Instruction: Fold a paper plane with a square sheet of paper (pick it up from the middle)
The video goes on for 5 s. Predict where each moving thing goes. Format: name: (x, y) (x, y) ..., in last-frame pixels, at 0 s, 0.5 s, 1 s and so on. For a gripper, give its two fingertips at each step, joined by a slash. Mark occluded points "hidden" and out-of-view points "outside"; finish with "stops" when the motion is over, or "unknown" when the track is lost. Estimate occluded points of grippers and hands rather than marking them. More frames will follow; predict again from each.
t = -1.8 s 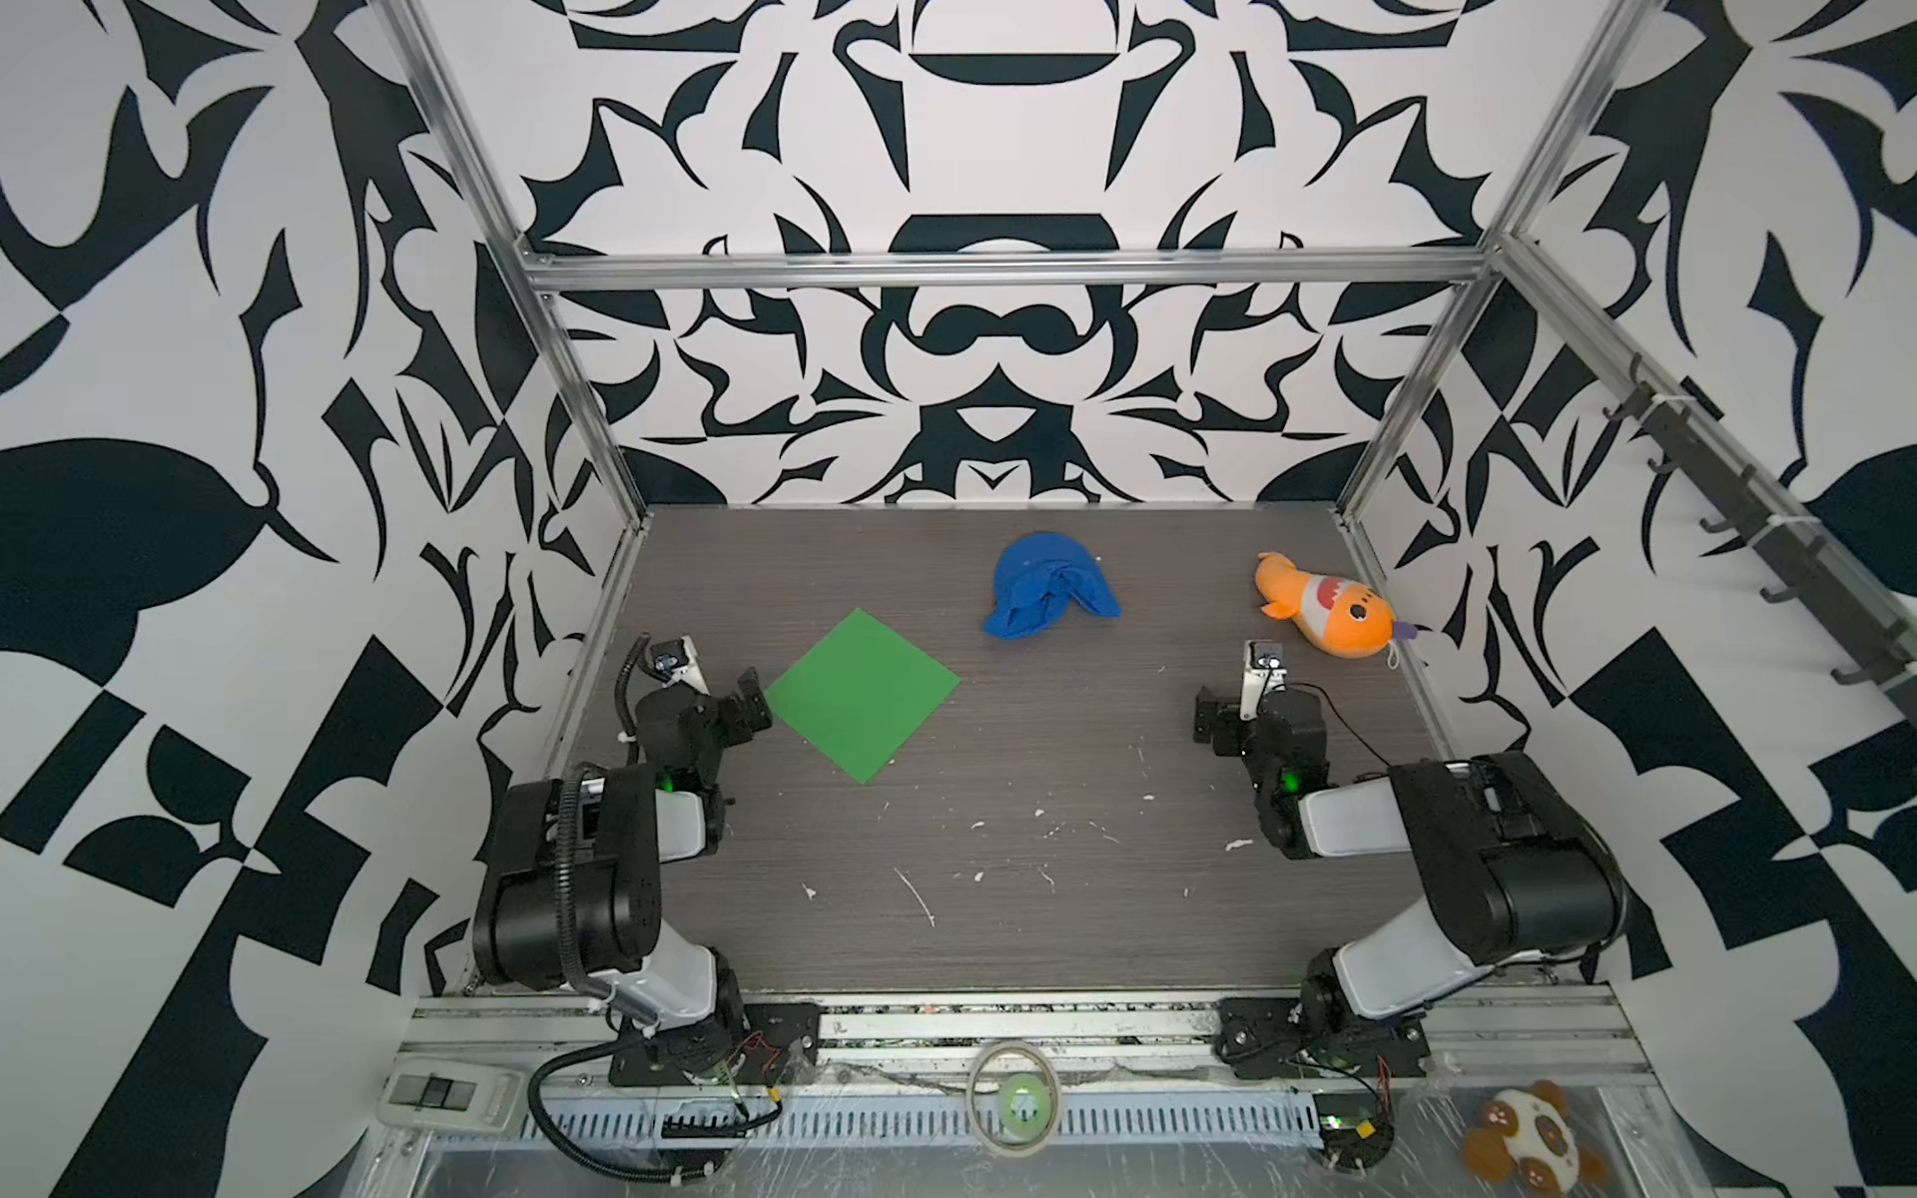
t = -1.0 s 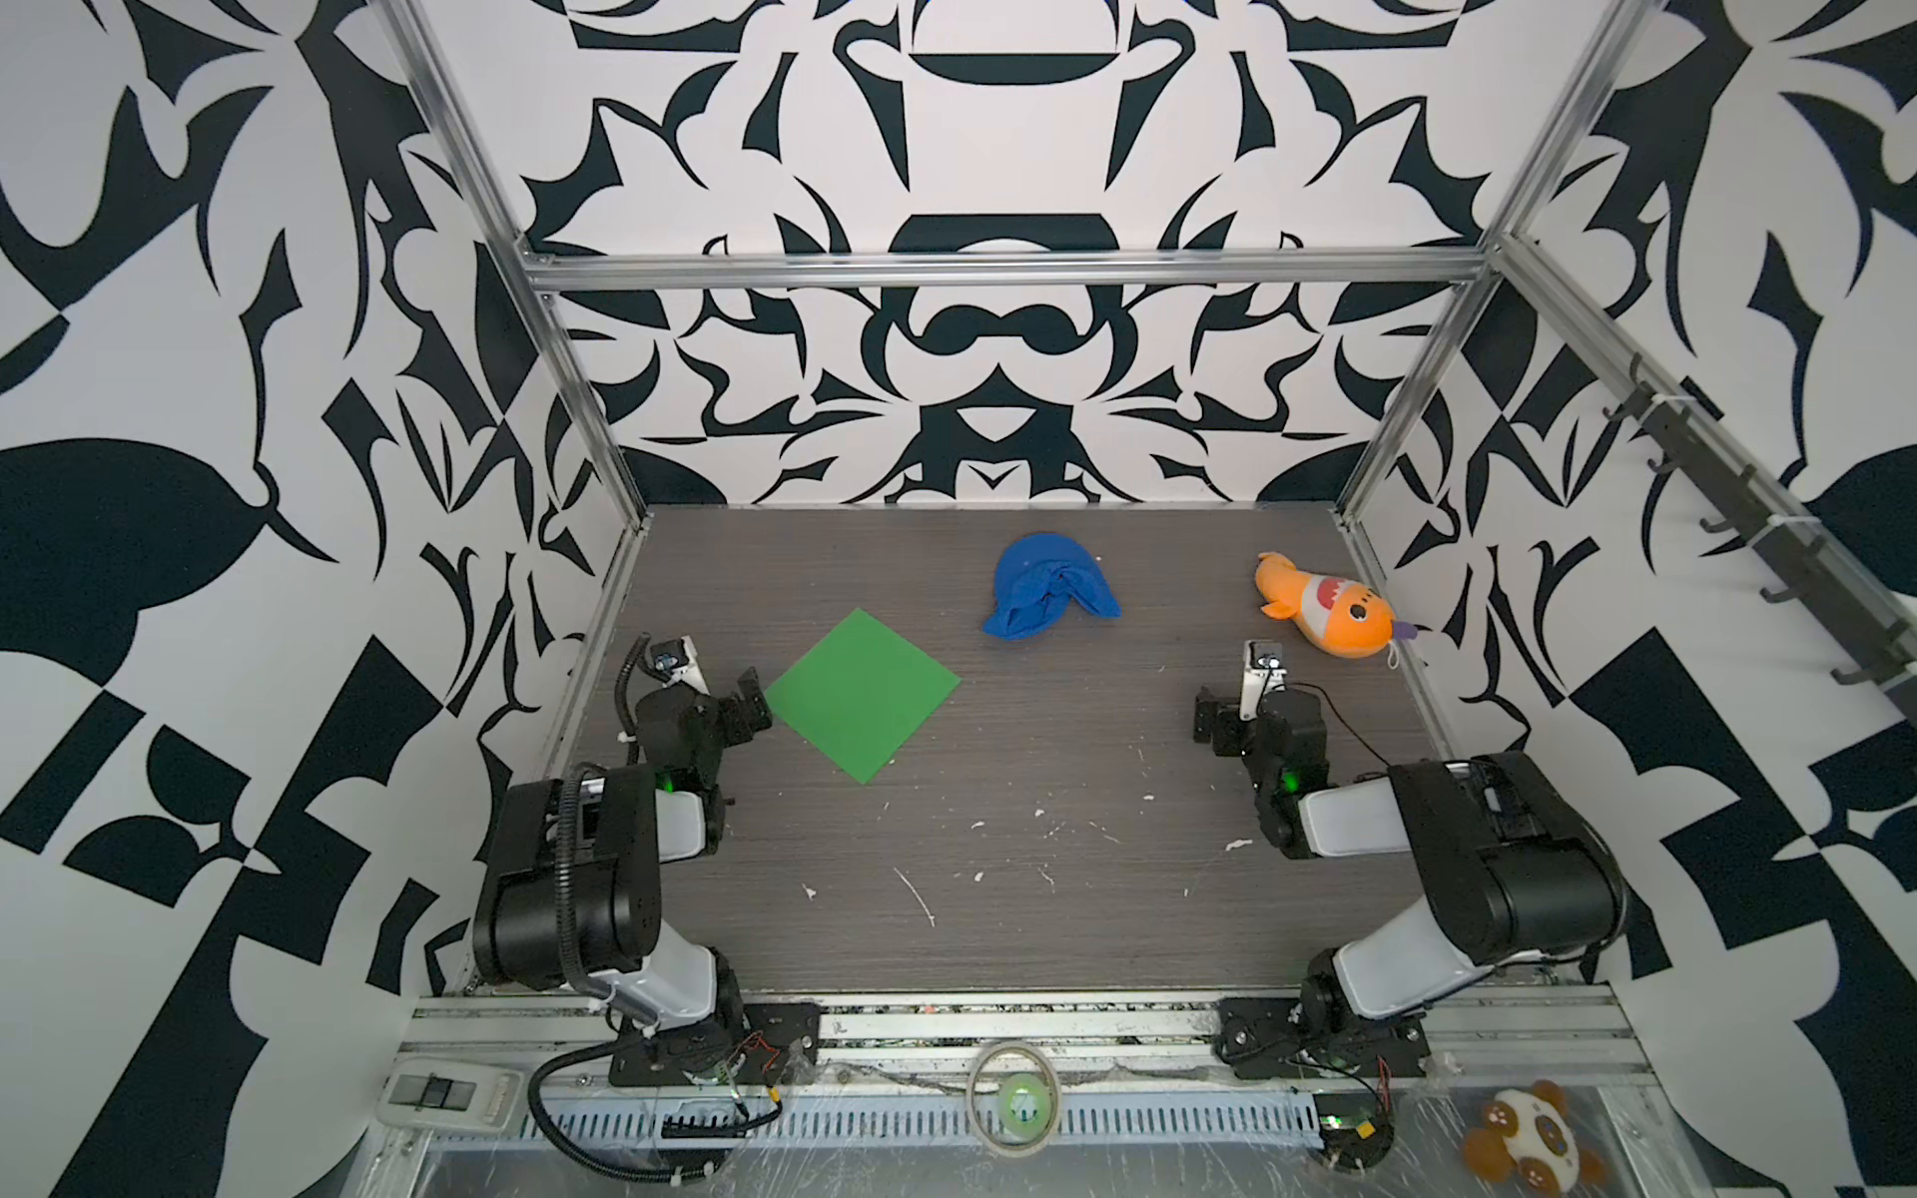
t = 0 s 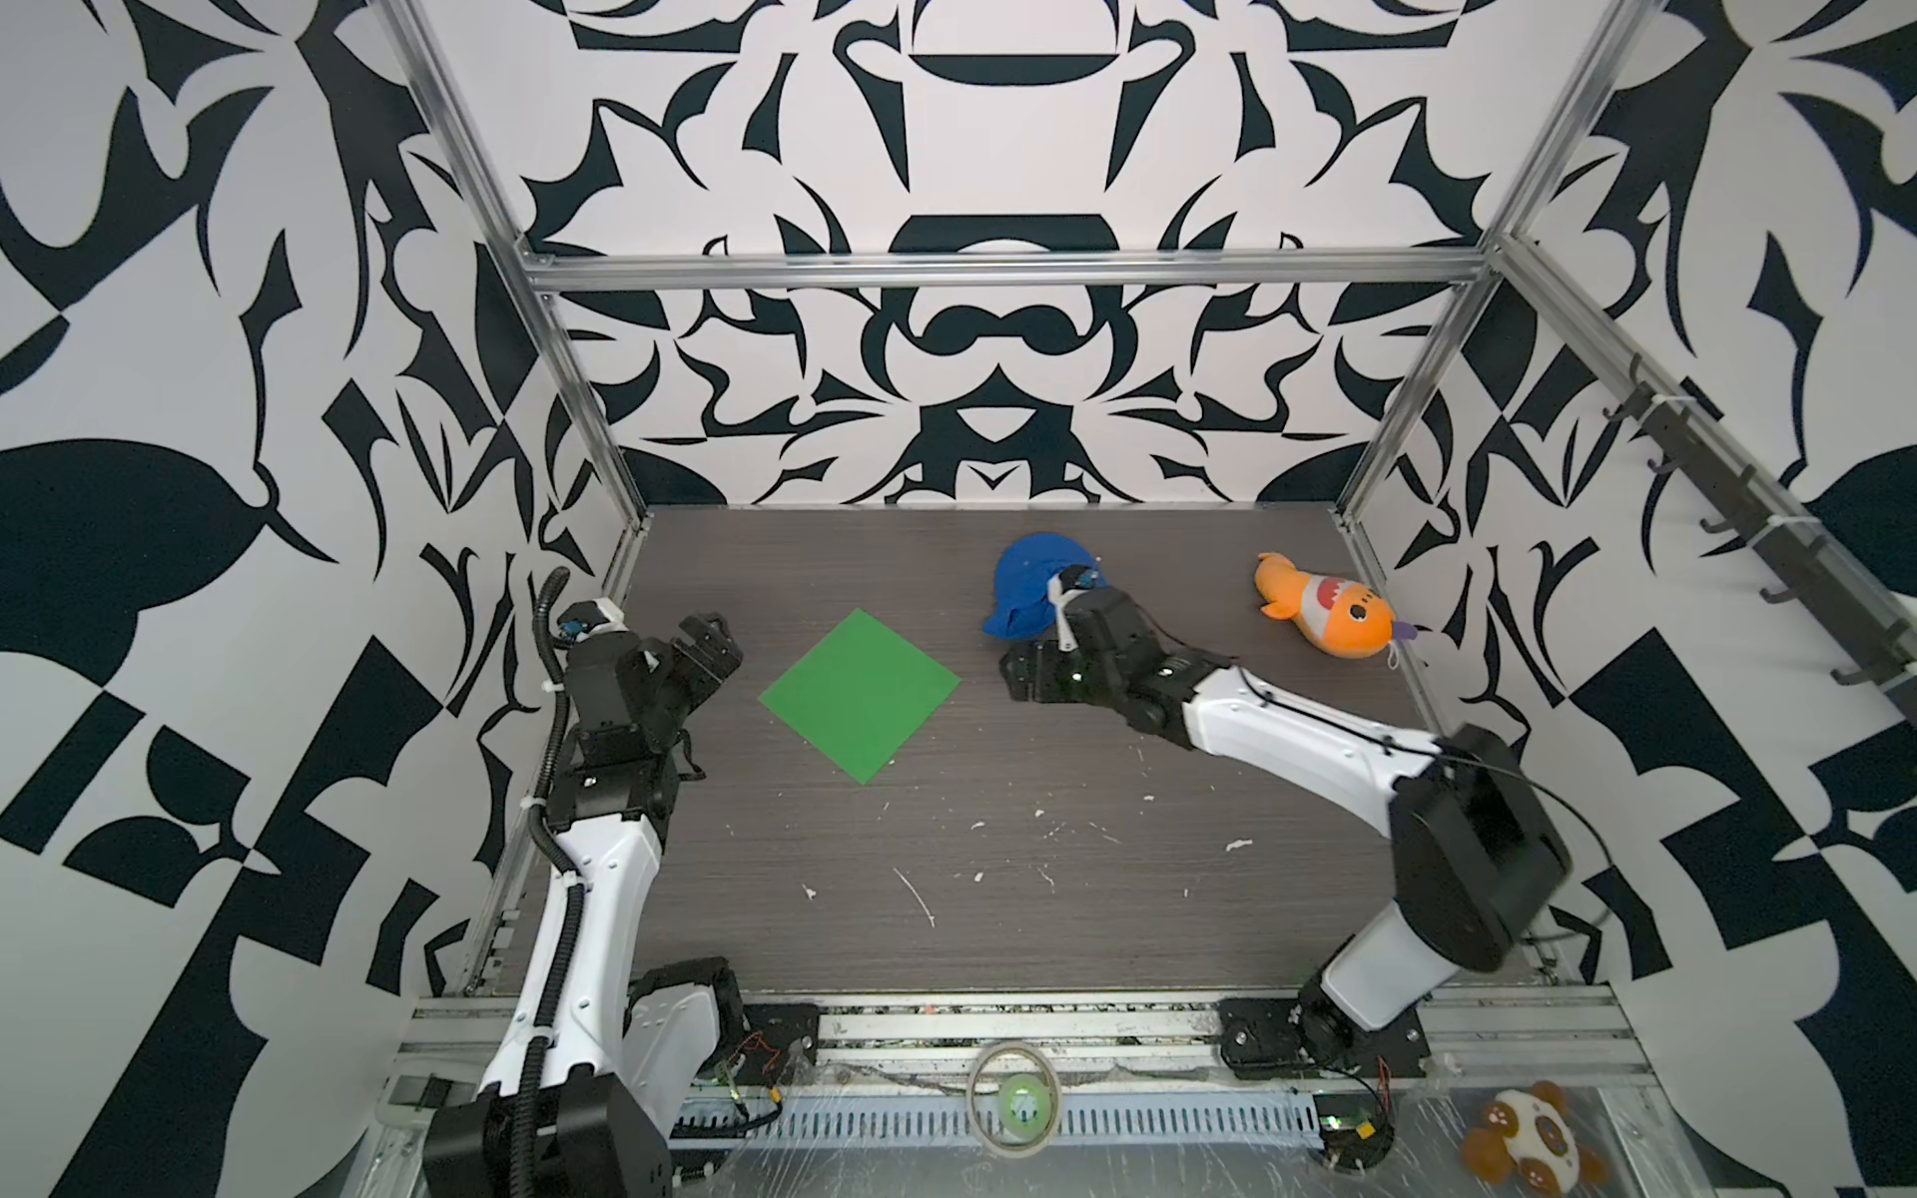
green paper sheet: (860, 695) (860, 695) (896, 723) (940, 754) (986, 767) (986, 767) (986, 767) (986, 767) (986, 767) (979, 779) (973, 792)
robot's left gripper: (666, 669)/(722, 618) (695, 689)/(751, 641) (698, 694)/(754, 647) (740, 698)/(795, 654) (896, 723)/(969, 725) (956, 743)/(1019, 770) (959, 747)/(1015, 774) (963, 752)/(1014, 775) (960, 754)/(1004, 774) (961, 753)/(1003, 769) (947, 789)/(1004, 783)
robot's right gripper: (996, 664)/(1053, 664) (863, 694)/(911, 696) (840, 714)/(885, 718) (960, 786)/(1002, 775) (1043, 701)/(1101, 701) (1124, 727)/(1183, 745) (1128, 735)/(1184, 754) (1129, 737)/(1182, 758) (1130, 738)/(1183, 759) (1128, 742)/(1180, 763) (1074, 770)/(1118, 784)

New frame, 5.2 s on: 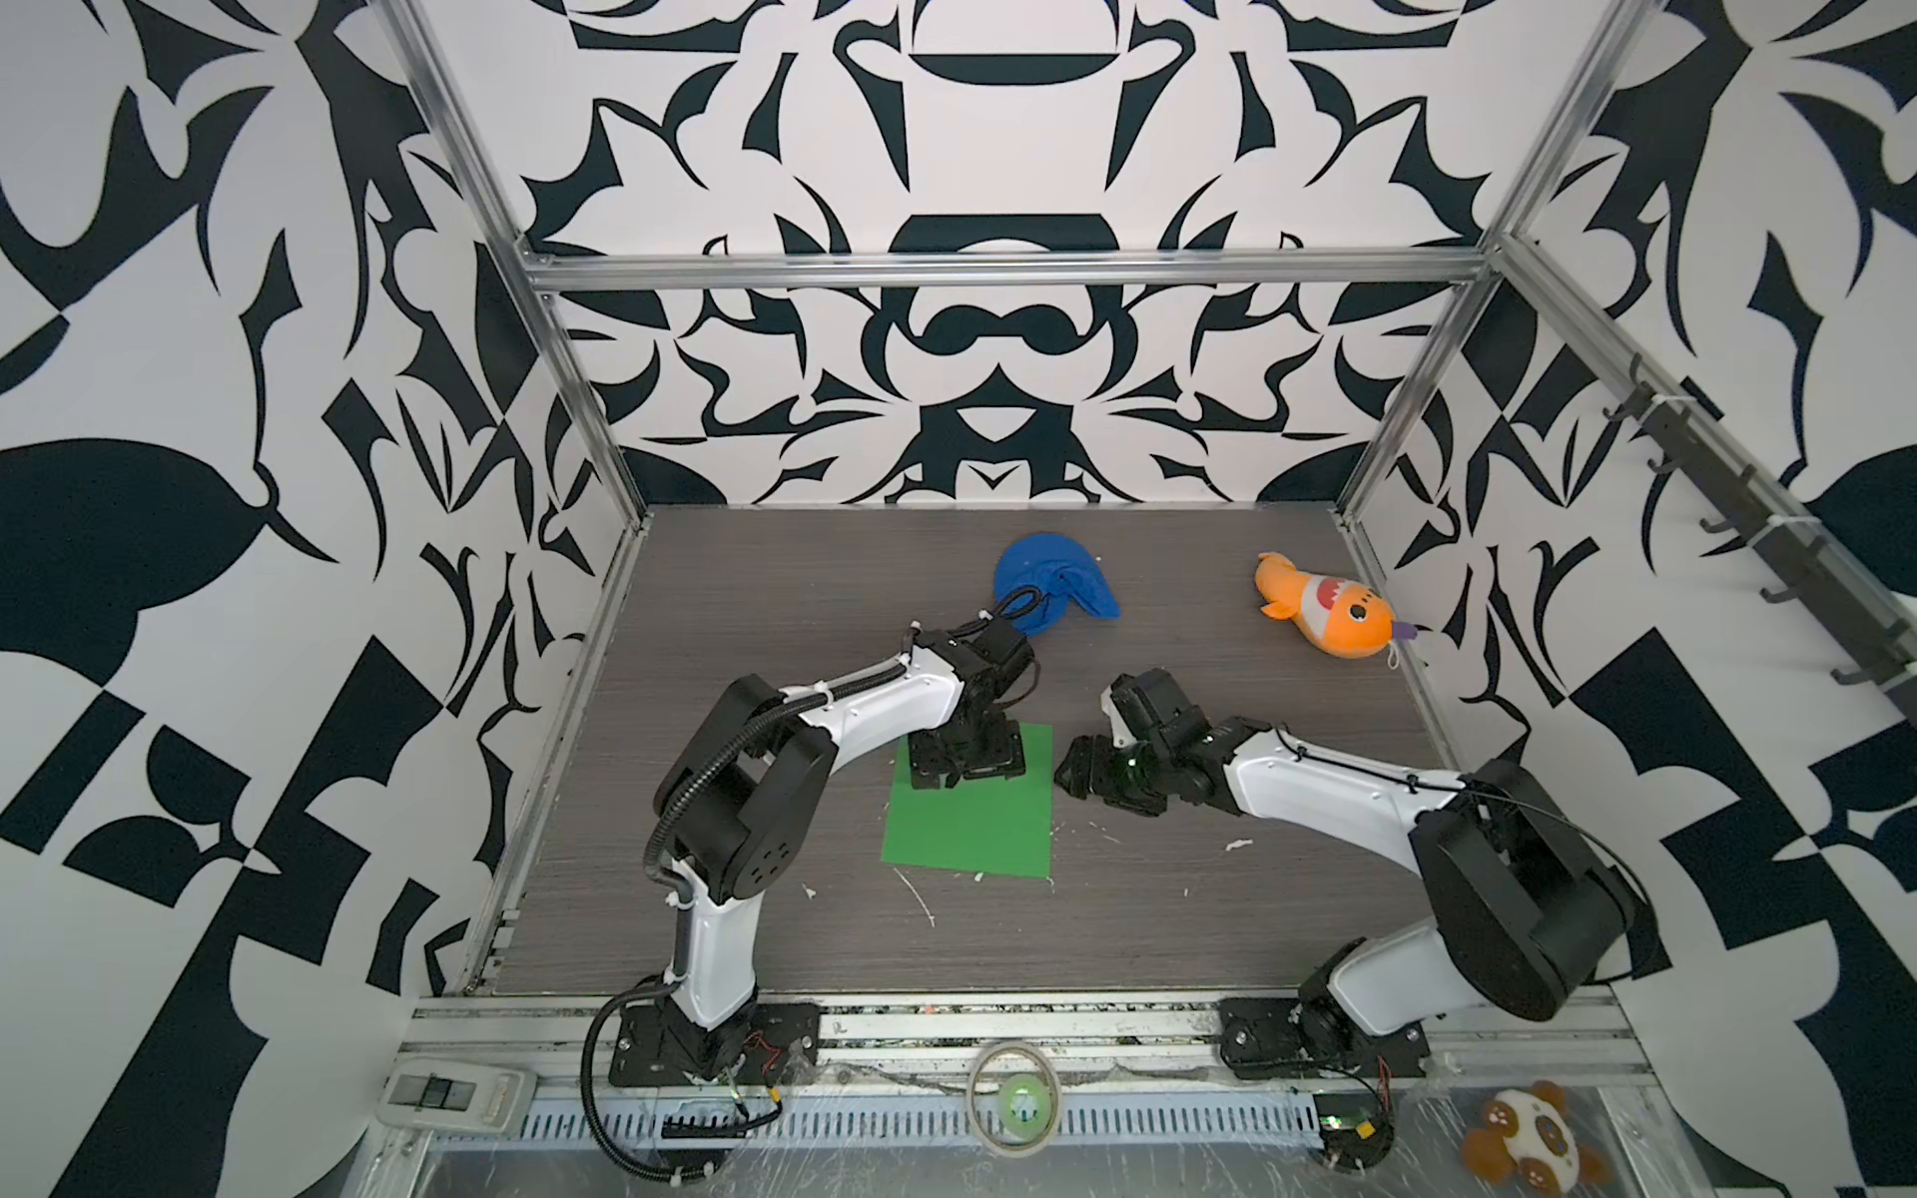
robot's right gripper: (1058, 776)/(1101, 789) (1061, 766)/(1105, 780) (1064, 766)/(1108, 780) (1067, 765)/(1111, 779) (1065, 765)/(1109, 779) (1032, 786)/(1060, 793) (1012, 776)/(1030, 783) stops

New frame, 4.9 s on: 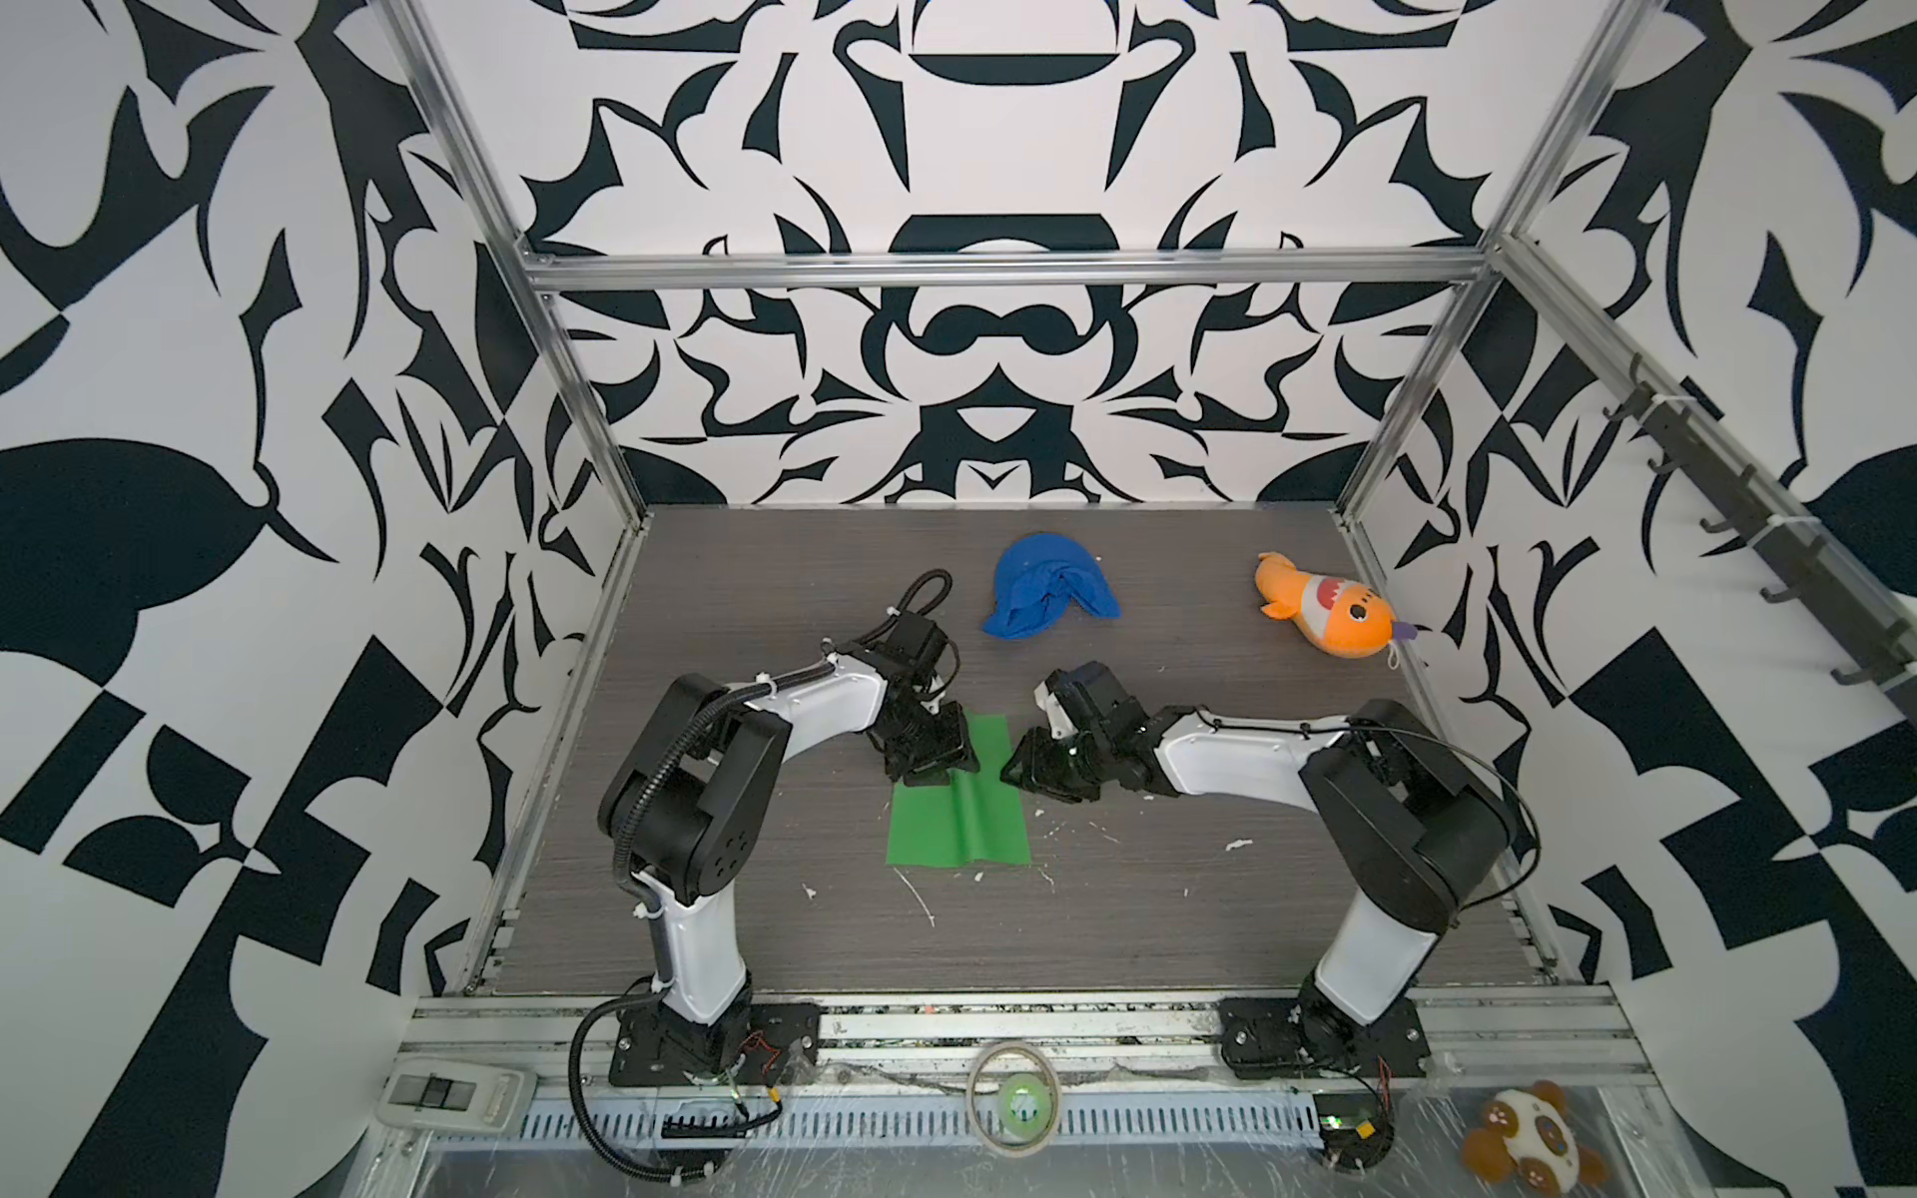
green paper sheet: (958, 791) (968, 779) (1021, 752) (1000, 776) (995, 767) (979, 761) stops
robot's left gripper: (952, 781)/(979, 770) (973, 757)/(986, 752) (995, 742)/(1009, 733) (967, 766)/(986, 759) (962, 755)/(983, 749) (944, 758)/(983, 741) (939, 767)/(978, 750) stops
robot's right gripper: (1003, 775)/(1024, 781) (1065, 734)/(1088, 744) (1073, 719)/(1097, 729) (1022, 745)/(1050, 749) (1007, 763)/(1026, 765) (997, 759)/(1013, 763) (991, 755)/(1009, 760) (994, 750)/(1016, 757) (1017, 741)/(1039, 750) stops

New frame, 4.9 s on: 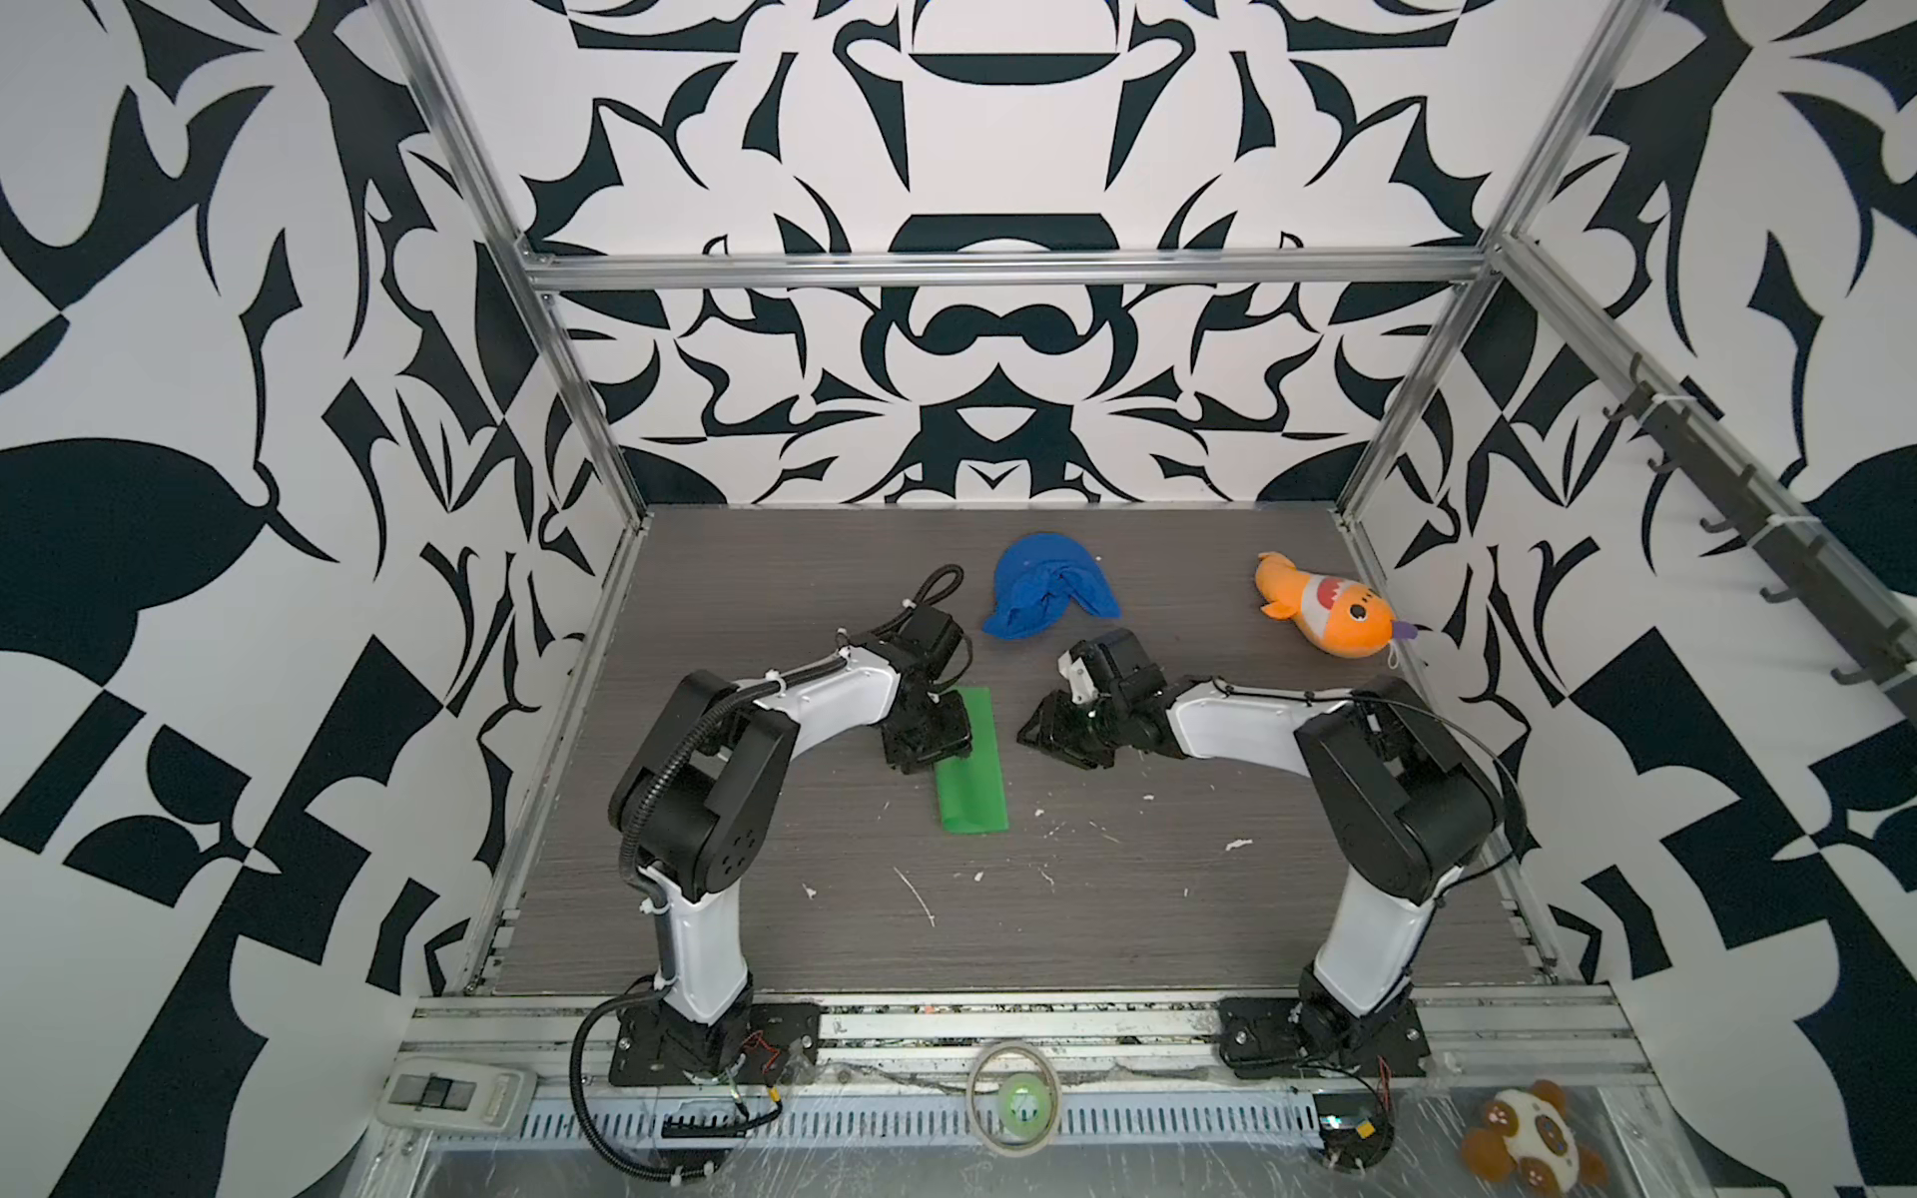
robot's left gripper: (934, 766)/(964, 755) (933, 768)/(965, 757) (933, 769)/(964, 758) (933, 770)/(964, 760) (910, 766)/(952, 753) (959, 743)/(975, 736) (951, 770)/(962, 766) (916, 777)/(930, 770) (949, 743)/(960, 740) (917, 745)/(926, 742) (932, 721)/(938, 718)
robot's right gripper: (1018, 739)/(1039, 748) (1015, 742)/(1036, 750) (990, 751)/(1003, 755) stops

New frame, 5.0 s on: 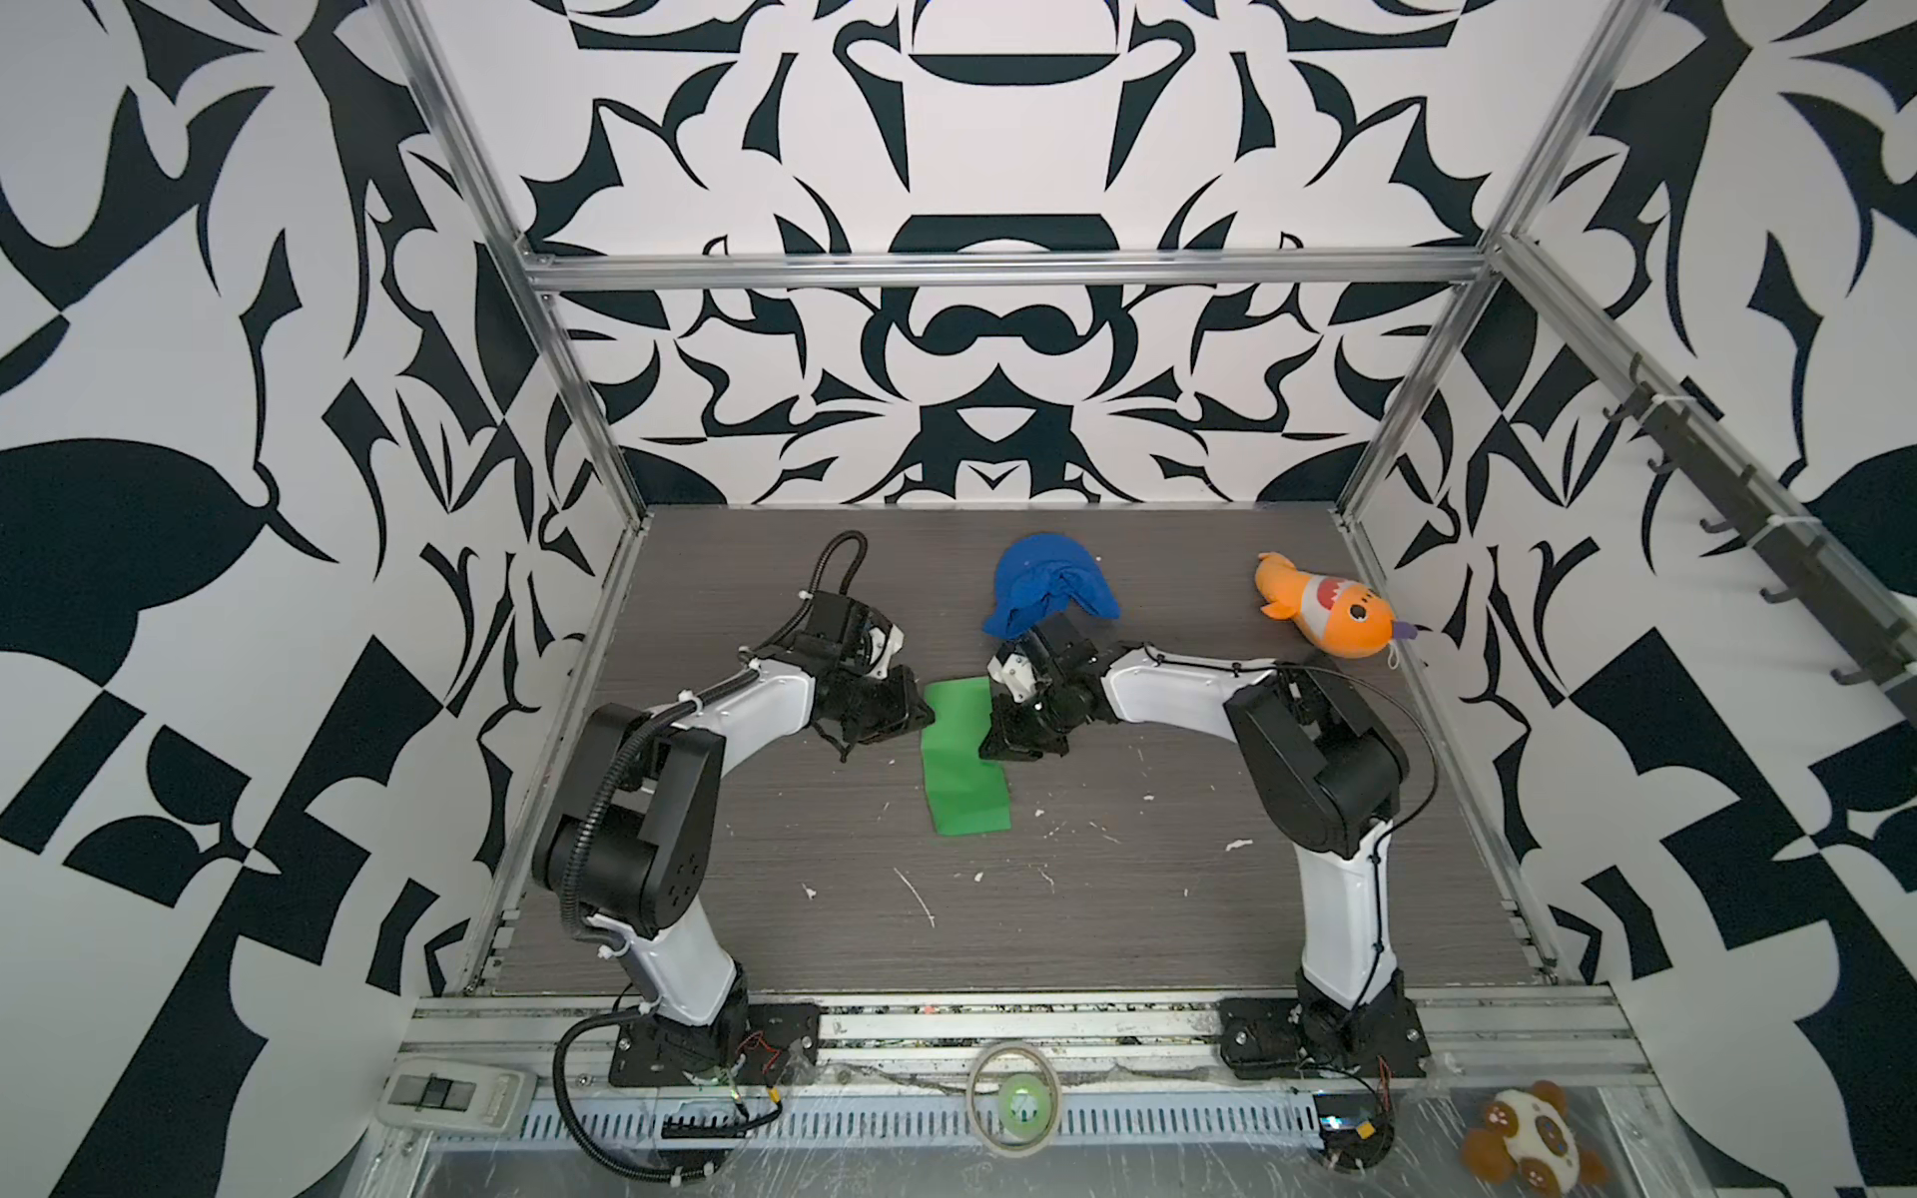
robot's left gripper: (928, 720)/(935, 717) (931, 727)/(937, 724) (904, 715)/(911, 711) (929, 701)/(936, 697) (900, 698)/(907, 694) (952, 763)/(961, 759) (935, 818)/(943, 813) (904, 817)/(916, 810) (920, 723)/(929, 716) (931, 735)/(938, 730) (928, 742)/(934, 738)

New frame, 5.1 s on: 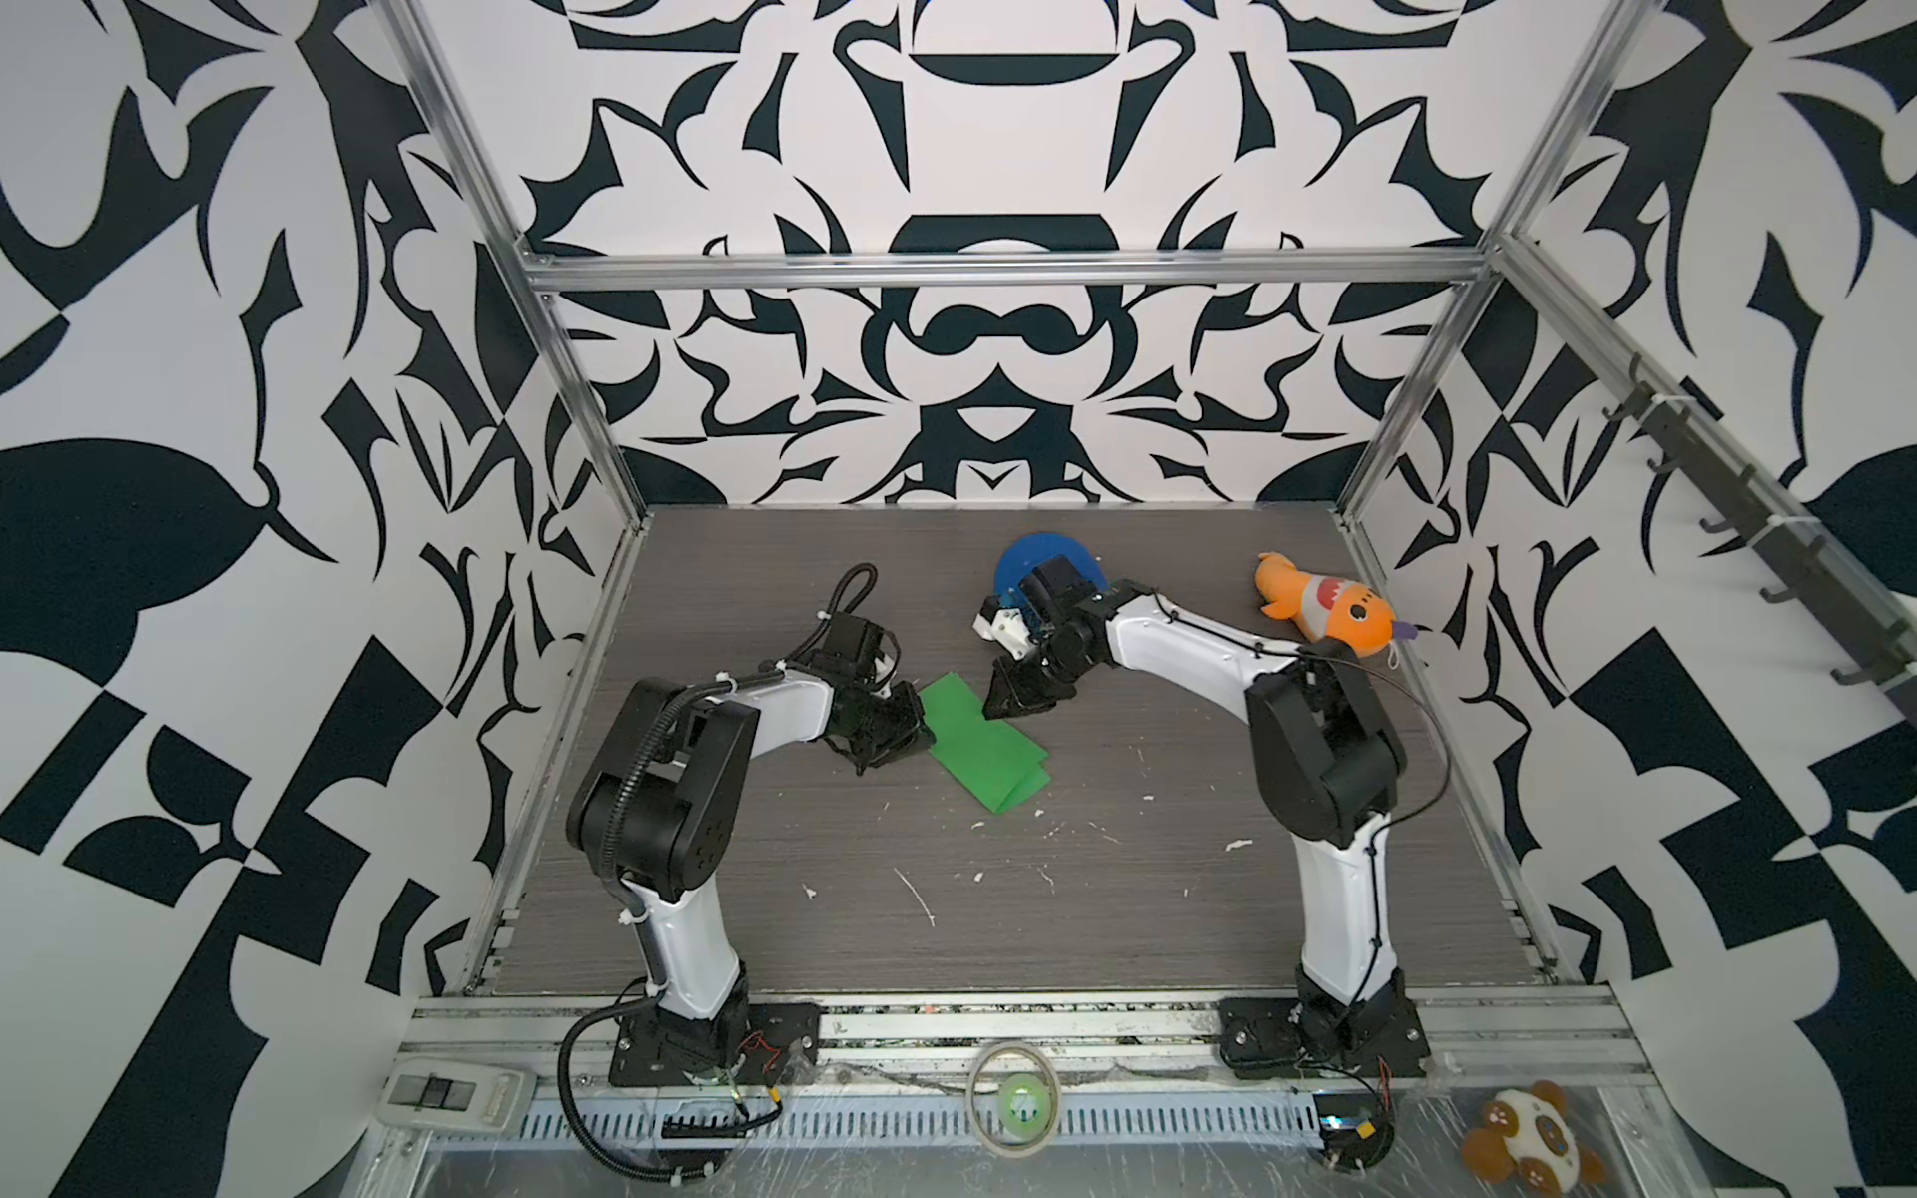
robot's right gripper: (983, 715)/(990, 714) (954, 772)/(954, 772) (948, 764)/(948, 764) (951, 774)/(951, 774) (973, 797)/(973, 797) (991, 817)/(991, 817) (959, 763)/(959, 763) (970, 784)/(970, 784) stops

